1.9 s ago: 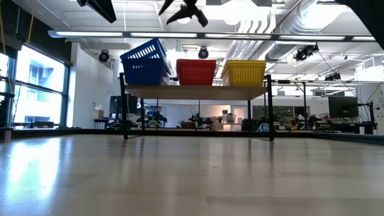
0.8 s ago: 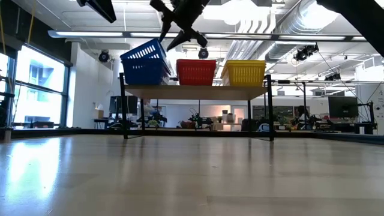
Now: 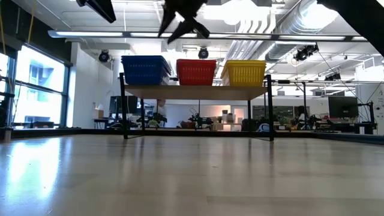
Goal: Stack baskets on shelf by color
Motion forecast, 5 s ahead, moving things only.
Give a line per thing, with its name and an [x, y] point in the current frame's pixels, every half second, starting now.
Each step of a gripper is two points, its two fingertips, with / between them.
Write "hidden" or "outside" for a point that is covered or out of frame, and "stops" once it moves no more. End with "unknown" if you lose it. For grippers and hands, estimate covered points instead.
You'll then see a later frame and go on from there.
robot's right gripper: [160, 38]/[167, 44] [138, 33]/[146, 41] [133, 52]/[140, 60] [140, 58]/[147, 64] [134, 46]/[141, 53] [172, 42]/[179, 45] [182, 64]/[188, 66] [183, 66]/[190, 68] [186, 66]/[193, 68] [183, 55]/[190, 58] [194, 63]/[201, 65]

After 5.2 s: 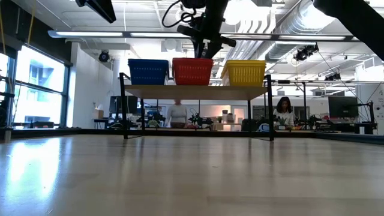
robot's right gripper: [196, 64]/[203, 65] [199, 65]/[206, 66] [195, 69]/[202, 70] [197, 70]/[204, 71] [194, 66]/[201, 67] [182, 52]/[188, 54] [180, 55]/[187, 58] [177, 57]/[184, 60] [180, 58]/[187, 61] [181, 51]/[188, 54] [189, 24]/[195, 28]

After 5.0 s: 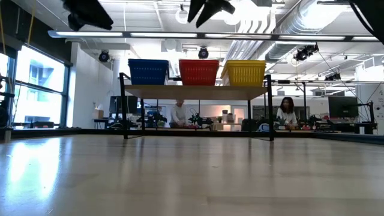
robot's left gripper: [110, 21]/[111, 17] [103, 33]/[102, 26] [100, 62]/[98, 56] stops
robot's right gripper: [189, 24]/[195, 28] [201, 2]/[207, 6] outside outside [289, 8]/[291, 15] [299, 26]/[295, 36] [305, 51]/[300, 60] [304, 54]/[300, 62] stops

